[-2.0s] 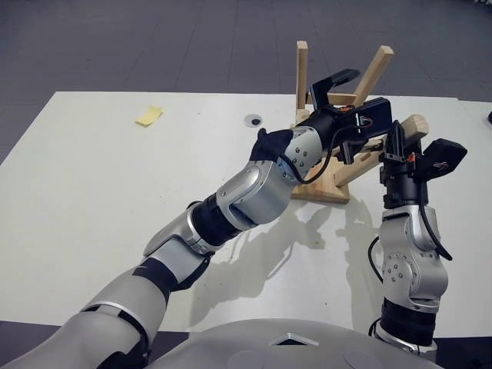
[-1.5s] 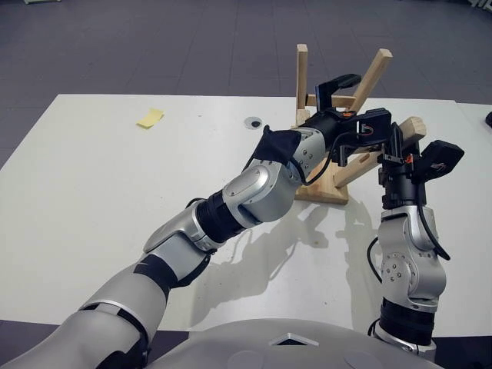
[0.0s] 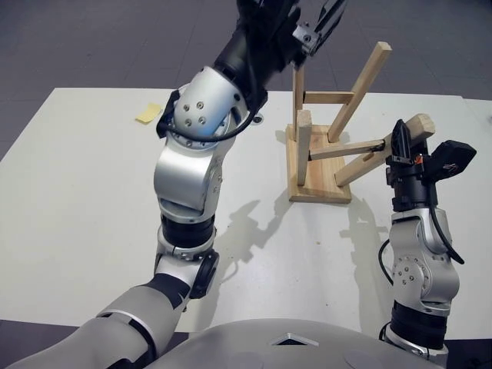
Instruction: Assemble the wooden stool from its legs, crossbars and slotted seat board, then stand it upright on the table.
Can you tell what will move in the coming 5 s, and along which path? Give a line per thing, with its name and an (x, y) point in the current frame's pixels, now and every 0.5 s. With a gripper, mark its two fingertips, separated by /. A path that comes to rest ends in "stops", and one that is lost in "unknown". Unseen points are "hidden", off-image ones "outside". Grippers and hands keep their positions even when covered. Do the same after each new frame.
wooden stool: (341, 131) (341, 130) (341, 130) (341, 128) (340, 127) (332, 126) (324, 125) (323, 126) (323, 129) (319, 131) (314, 128)
wooden crossbar: (347, 150) (348, 148) (350, 148) (350, 148) (348, 147) (339, 145) (331, 144) (328, 147) (325, 153) (319, 156) (316, 154)
left gripper: (301, 0)/(347, 0) (297, 62)/(306, 69) (301, 62)/(307, 65) (362, 52)/(369, 56) (406, 51)/(412, 55) (378, 83)/(384, 85) (350, 115)/(355, 116) (350, 131)/(355, 133) (347, 139)/(351, 142) (339, 132)/(344, 134) (289, 120)/(308, 122)
right gripper: (401, 119)/(421, 126) (398, 118)/(419, 125) (398, 118)/(420, 125) (400, 116)/(421, 124) (399, 115)/(419, 123) (390, 114)/(410, 122) (381, 114)/(401, 121) (381, 115)/(401, 122) (380, 118)/(400, 125) (373, 120)/(393, 126) (360, 126)/(382, 131)

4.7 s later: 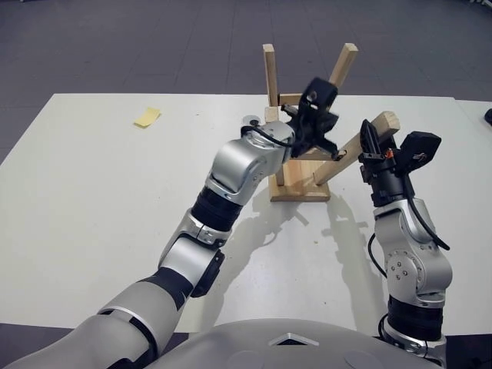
wooden stool: (314, 130) (313, 127) (312, 125) (312, 125) (306, 128) (295, 134) (290, 137) (290, 138) (288, 138) (282, 136) (274, 129)
wooden crossbar: (315, 155) (317, 153) (317, 152) (317, 152) (312, 157) (301, 165) (296, 168) (296, 168) (294, 168) (287, 166) (276, 158)
left gripper: (333, 114)/(339, 117) (250, 126)/(281, 127) (177, 132)/(227, 128) (154, 115)/(208, 107) (196, 114)/(248, 116) (198, 124)/(252, 138) (166, 125)/(221, 126) (148, 104)/(209, 96) (141, 67)/(204, 53) (156, 74)/(221, 64) (134, 98)/(195, 84)
right gripper: (366, 120)/(386, 125) (354, 131)/(378, 136) (383, 139)/(404, 144) (452, 134)/(473, 139) (369, 139)/(412, 138) (351, 131)/(394, 132) (356, 142)/(401, 147) (371, 123)/(418, 135) (425, 36)/(469, 44) (388, 30)/(429, 43) (392, 53)/(437, 75)

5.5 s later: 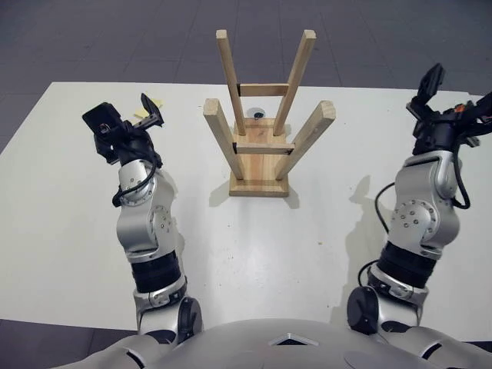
wooden stool: (265, 121) (268, 121) (270, 121) (273, 121) (284, 115) (298, 110) (302, 123) (301, 123) (301, 123) (297, 121) (312, 110)
wooden crossbar: (264, 148) (268, 148) (269, 148) (274, 149) (289, 140) (306, 131) (309, 150) (307, 150) (305, 150) (299, 148) (318, 134)
left gripper: (92, 117)/(143, 94) (141, 113)/(196, 104) (124, 132)/(173, 115) (115, 140)/(161, 119) (118, 140)/(163, 120) (123, 139)/(169, 119) (133, 136)/(179, 117) (131, 134)/(177, 116) stops
right gripper: (440, 64)/(490, 91) (351, 85)/(403, 100) (330, 92)/(370, 105) (319, 105)/(345, 114) (329, 126)/(348, 134) (337, 152)/(352, 160) (320, 163)/(332, 172) (274, 157)/(301, 154) (227, 150)/(270, 135) (233, 143)/(255, 138) (254, 141)/(271, 138)

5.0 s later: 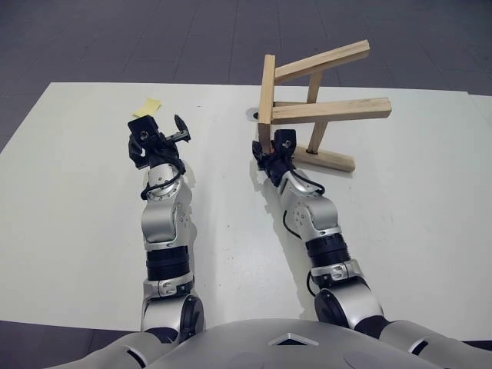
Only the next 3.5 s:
wooden stool: (312, 110) (313, 102) (316, 92) (349, 85) (378, 101) (381, 106) (378, 106) (376, 106)
wooden crossbar: (318, 134) (325, 122) (336, 109) (357, 115) (363, 140) (361, 147) (358, 148) (356, 149)
left gripper: (131, 131)/(176, 115) (131, 132)/(176, 115) (131, 133)/(176, 116) (127, 129)/(174, 111) (119, 118)/(167, 96) (118, 110)/(168, 89) (120, 104)/(170, 84) (121, 101)/(172, 81)
right gripper: (254, 141)/(271, 138) (263, 132)/(281, 132) (276, 119)/(295, 124) (349, 79)/(362, 93) (395, 87)/(397, 103) (405, 67)/(421, 77) (409, 38)/(445, 39) (411, 20)/(460, 16)

